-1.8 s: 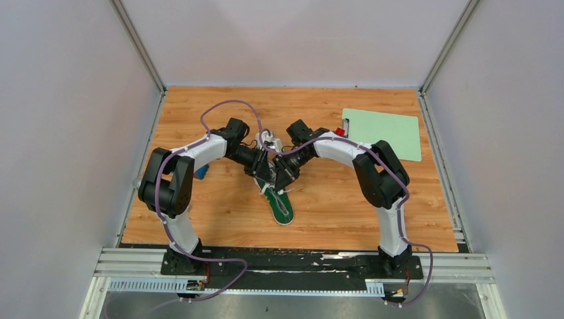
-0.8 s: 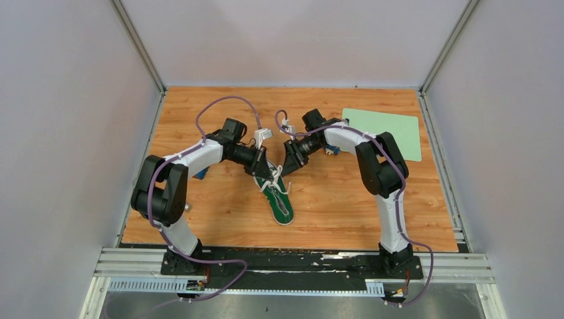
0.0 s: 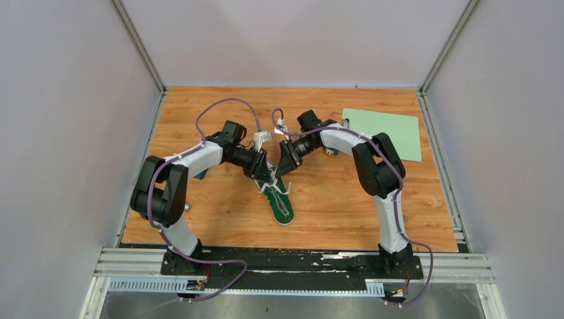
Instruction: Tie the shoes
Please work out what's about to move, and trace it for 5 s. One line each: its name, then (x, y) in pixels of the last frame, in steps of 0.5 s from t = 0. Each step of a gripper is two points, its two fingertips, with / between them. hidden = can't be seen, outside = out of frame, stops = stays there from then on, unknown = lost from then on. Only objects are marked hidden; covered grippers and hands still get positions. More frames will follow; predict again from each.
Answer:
robot's right gripper: (276, 176)/(277, 176) (275, 171)/(276, 170) (272, 169)/(275, 168) (272, 166)/(272, 166) (270, 162)/(270, 162) stops

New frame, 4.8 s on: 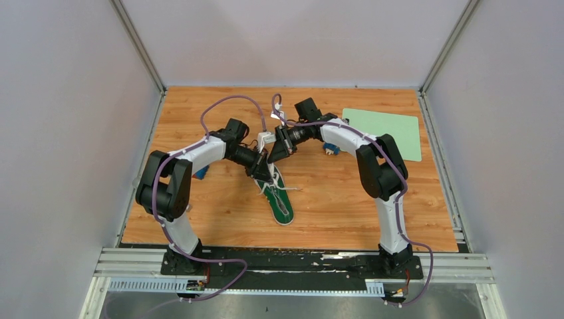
robot's right gripper: (268, 162)/(268, 162) (269, 163)/(269, 163) (273, 159)/(275, 159) (275, 167)/(277, 166) (275, 179)/(276, 178) (274, 181)/(275, 180) (273, 179)/(274, 178) (272, 178)/(273, 178) (272, 181)/(273, 181) stops

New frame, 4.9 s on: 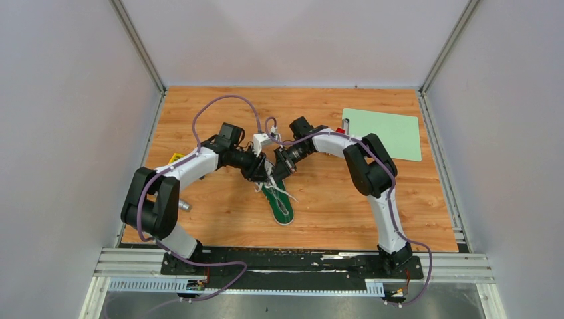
robot's left gripper: (268, 178)/(270, 181) (262, 171)/(266, 175) (265, 167)/(271, 169) (269, 169)/(270, 169) (270, 169)/(270, 169) (270, 169)/(270, 169) (269, 169)/(269, 169) (264, 176)/(264, 176) (253, 189)/(253, 189) (250, 180)/(250, 180) (257, 160)/(257, 160)
robot's right gripper: (271, 184)/(271, 184) (272, 180)/(273, 179) (274, 179)/(275, 179) (272, 177)/(273, 177) (271, 178)/(272, 178) (271, 181)/(271, 180) (275, 176)/(275, 176) (281, 177)/(281, 176) (285, 182)/(285, 182) (289, 182)/(289, 182) (290, 182)/(290, 181)

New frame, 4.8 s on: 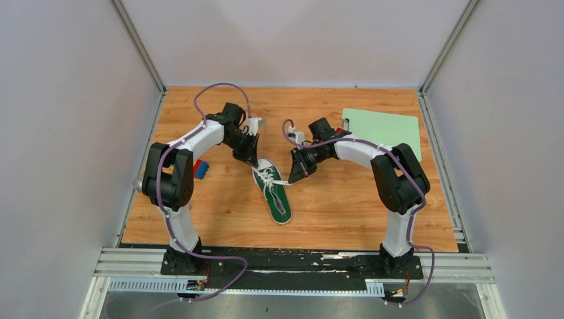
robot's left gripper: (257, 166)/(257, 166) (251, 183)/(251, 183) (250, 158)/(256, 160) (260, 169)/(265, 172) (263, 179)/(263, 179) (250, 177)/(250, 177) (239, 185)/(239, 185) (238, 183)/(242, 187) (244, 175)/(245, 183) (251, 181)/(251, 181) (236, 178)/(236, 178)
robot's right gripper: (289, 182)/(290, 181) (290, 183)/(291, 183) (289, 183)/(289, 183) (288, 183)/(288, 183) (287, 182)/(288, 181) (283, 179)/(283, 179) (276, 180)/(276, 180) (275, 179)/(276, 179) (275, 180)/(276, 180) (277, 181)/(277, 181) (285, 185)/(285, 185)

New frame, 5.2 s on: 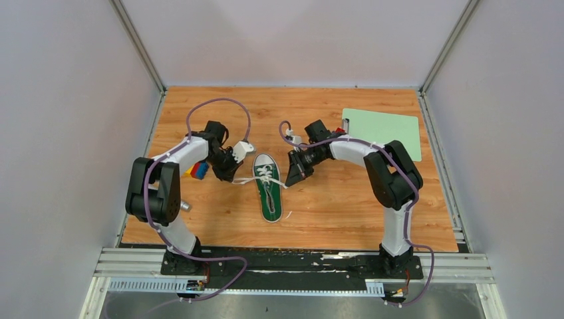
robot's left gripper: (232, 181)/(232, 181) (243, 162)/(246, 165) (247, 171)/(251, 170) (244, 188)/(248, 184) (243, 178)/(248, 174) (242, 184)/(247, 180) (243, 183)/(247, 180) (258, 184)/(260, 182) (262, 170)/(264, 168) (257, 175)/(261, 173) (254, 174)/(258, 171)
robot's right gripper: (286, 185)/(287, 185) (287, 182)/(289, 182) (277, 167)/(280, 161) (259, 181)/(261, 173) (257, 176)/(258, 176) (248, 175)/(248, 175) (249, 180)/(251, 174) (265, 181)/(267, 176) (271, 174)/(273, 170) stops

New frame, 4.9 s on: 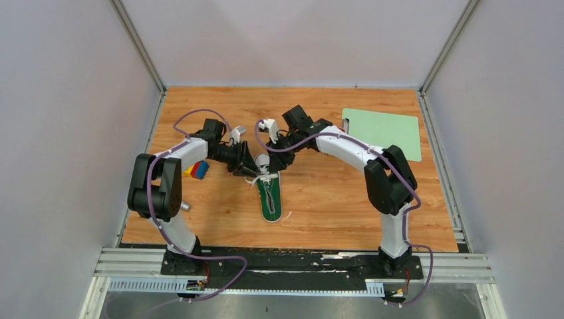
robot's left gripper: (256, 174)/(260, 172) (244, 156)/(248, 156) (237, 159)/(240, 158) (237, 160)/(240, 159) (237, 160)/(240, 159) (237, 162)/(240, 162) (238, 161)/(241, 162) (253, 164)/(255, 166) (256, 169)/(259, 169) (271, 164)/(272, 166) (267, 173)/(268, 175)
robot's right gripper: (270, 171)/(271, 168) (262, 176)/(264, 169) (251, 187)/(249, 178) (254, 186)/(251, 179) (254, 182)/(254, 181) (265, 164)/(265, 162) (267, 174)/(268, 173) (287, 162)/(288, 162) (292, 151)/(299, 148) (298, 164)/(305, 161) (300, 165)/(306, 161)

